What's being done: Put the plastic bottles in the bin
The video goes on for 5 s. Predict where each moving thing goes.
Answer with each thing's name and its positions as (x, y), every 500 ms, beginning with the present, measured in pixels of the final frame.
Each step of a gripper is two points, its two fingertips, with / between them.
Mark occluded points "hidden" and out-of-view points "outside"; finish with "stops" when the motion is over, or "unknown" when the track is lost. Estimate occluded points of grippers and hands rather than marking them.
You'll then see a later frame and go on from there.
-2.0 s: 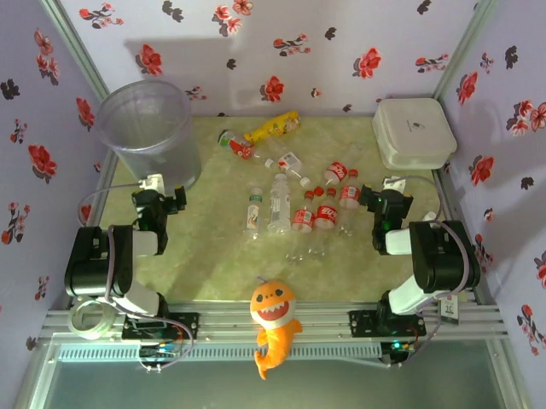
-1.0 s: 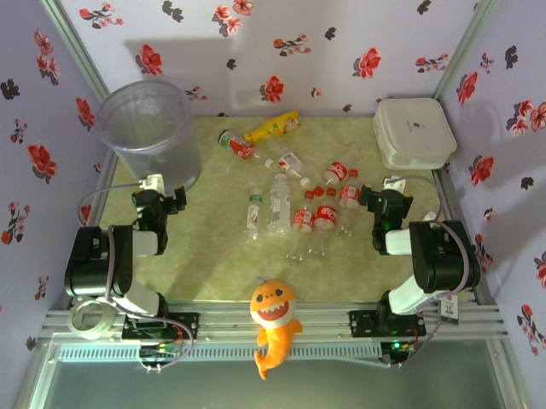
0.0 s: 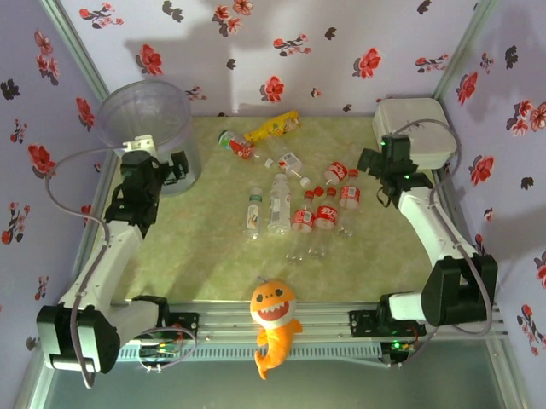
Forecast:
clear cola bottle with red label: (348, 204) (348, 204) (351, 204) (331, 191) (298, 167) (292, 158) (289, 158) (287, 160) (285, 158) (269, 133) (216, 116)
robot's left gripper: (144, 160)/(177, 154) (196, 177)/(227, 175) (207, 178)/(236, 176) (239, 167)/(264, 167) (283, 176)/(300, 178) (284, 175)/(301, 176) (278, 172)/(298, 173) (269, 175)/(290, 177) (279, 175)/(292, 176) (269, 159)/(279, 160) (171, 80)/(184, 79)
robot's right gripper: (370, 158)/(400, 168) (342, 192)/(364, 199) (344, 197)/(364, 204) (353, 182)/(368, 188) (295, 154)/(307, 160) (286, 151)/(297, 157) (286, 152)/(297, 159) (284, 155)/(295, 161) (280, 152)/(290, 159) (297, 139)/(313, 151) (316, 148)/(335, 158)

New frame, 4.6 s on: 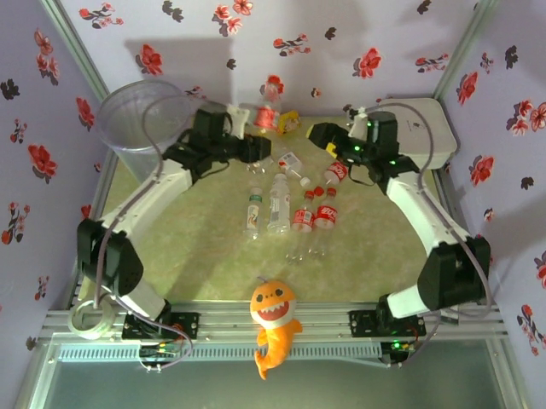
clear cola bottle with red label: (264, 127) (204, 113) (143, 99) (148, 107) (150, 110) (152, 129) (155, 148) stops
clear cola bottle with red label: (340, 168) (340, 168) (340, 168) (340, 168) (340, 168) (340, 168) (340, 168) (340, 168) (342, 169) (350, 158) (319, 170)
robot's left gripper: (261, 144)/(271, 146) (154, 81)/(167, 79) (145, 117)/(157, 114) (149, 126)/(160, 123) (146, 127)/(165, 122) (145, 127)/(167, 121) (128, 108)/(161, 102) (172, 140)/(206, 142) (205, 187)/(234, 185) (232, 173)/(258, 172) (274, 165)/(295, 163)
robot's right gripper: (308, 134)/(324, 146) (316, 150)/(336, 161) (318, 158)/(339, 167) (321, 159)/(343, 169) (328, 169)/(351, 181) (334, 172)/(356, 184) (346, 163)/(367, 178) (343, 149)/(362, 165) (347, 152)/(360, 163) (355, 139)/(366, 145) (316, 144)/(325, 147)

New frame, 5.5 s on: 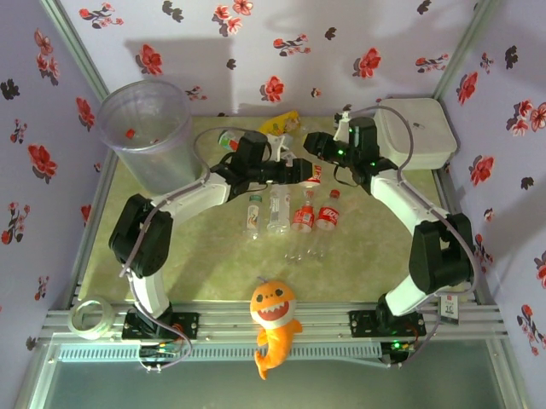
clear cola bottle with red label: (311, 167) (311, 166) (272, 134) (208, 81) (147, 74) (142, 96) (146, 108) (151, 117) (155, 128) (158, 141) (160, 149)
robot's left gripper: (299, 174)/(315, 171) (306, 173)/(316, 171) (296, 161)/(305, 160) (215, 86)/(226, 85) (124, 78)/(137, 73) (135, 101)/(147, 96) (153, 125)/(165, 121) (155, 124)/(166, 120) (152, 126)/(172, 118) (149, 126)/(174, 117) (139, 106)/(168, 99)
robot's right gripper: (304, 140)/(312, 144) (301, 139)/(312, 145) (347, 131)/(366, 145) (348, 159)/(369, 174) (346, 161)/(367, 176) (346, 163)/(367, 177) (345, 165)/(366, 180) (344, 166)/(366, 180) (343, 169)/(366, 183) (342, 176)/(367, 188) (328, 195)/(348, 203)

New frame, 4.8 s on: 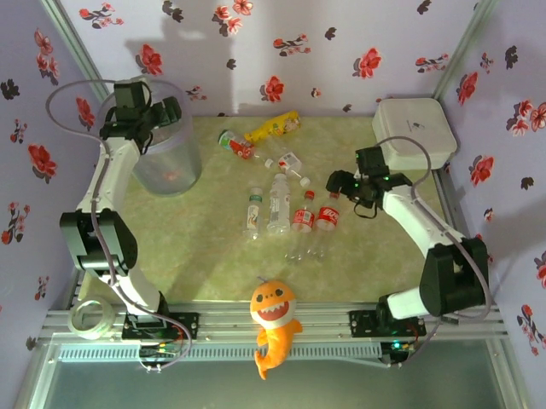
clear cola bottle with red label: (325, 226) (325, 226) (325, 226) (326, 226) (324, 211) (312, 187) (299, 181) (298, 182) (298, 181) (298, 180) (277, 127)
robot's left gripper: (145, 114)/(172, 106) (136, 101)/(169, 96) (191, 149)/(219, 147) (222, 177)/(247, 174) (234, 176)/(258, 172) (282, 182)/(302, 183) (294, 188)/(312, 188) (299, 187)/(310, 187) (299, 187)/(310, 186) (299, 185)/(309, 185) (276, 135)/(288, 137)
robot's right gripper: (333, 186)/(355, 195) (326, 199)/(350, 209) (321, 205)/(342, 215) (324, 208)/(341, 216) (324, 198)/(339, 205) (308, 161)/(320, 168) (294, 157)/(305, 164) (294, 159)/(305, 165) (293, 160)/(313, 171) (312, 145)/(333, 158) (344, 146)/(364, 163)

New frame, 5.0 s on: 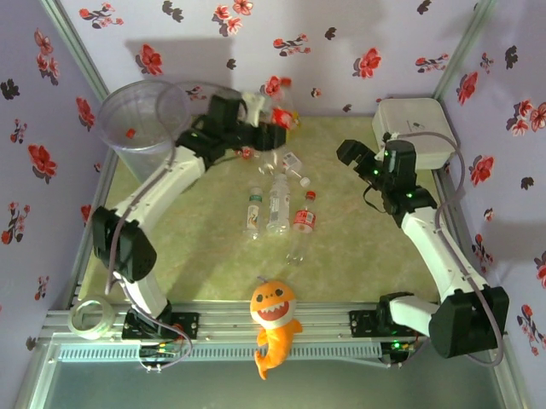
clear cola bottle with red label: (277, 127) (165, 60) (135, 75) (138, 91) (149, 108) (155, 111) (165, 136) stops
robot's left gripper: (275, 133)/(287, 135) (165, 68)/(180, 65) (124, 84)/(139, 78) (140, 100)/(152, 94) (151, 118)/(162, 113) (149, 119)/(168, 109) (147, 120)/(171, 108) (134, 111)/(163, 100) (149, 104)/(184, 101) (213, 168)/(240, 168) (236, 190)/(261, 189)
robot's right gripper: (344, 147)/(364, 163) (344, 153)/(365, 169) (345, 156)/(367, 172) (346, 158)/(369, 173) (346, 159)/(369, 174) (346, 161)/(369, 176) (347, 164)/(370, 179) (319, 181)/(341, 189) (305, 196)/(329, 204) (300, 204)/(322, 213) (301, 206)/(320, 215)

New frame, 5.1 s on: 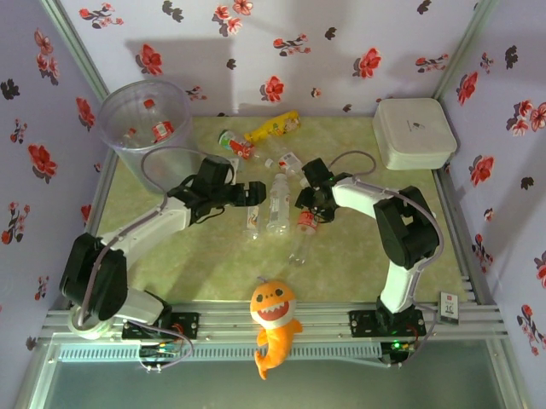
clear cola bottle with red label: (305, 229) (310, 225) (310, 206) (307, 200) (304, 197) (296, 187) (263, 146) (231, 105) (197, 94) (161, 104) (125, 113)
robot's left gripper: (238, 192)/(263, 191) (244, 185)/(269, 184) (264, 181)/(287, 180) (290, 189)/(310, 189) (297, 190)/(309, 190) (299, 190)/(309, 189) (295, 186)/(304, 185) (258, 119)/(268, 120) (133, 72)/(147, 68) (93, 85)/(107, 80) (112, 113)/(125, 109)
robot's right gripper: (302, 206)/(320, 215) (310, 201)/(323, 208) (312, 180)/(326, 185) (297, 163)/(309, 169) (296, 166)/(308, 171) (293, 163)/(316, 173) (331, 143)/(355, 158) (346, 158)/(368, 175) (344, 161)/(367, 178) stops

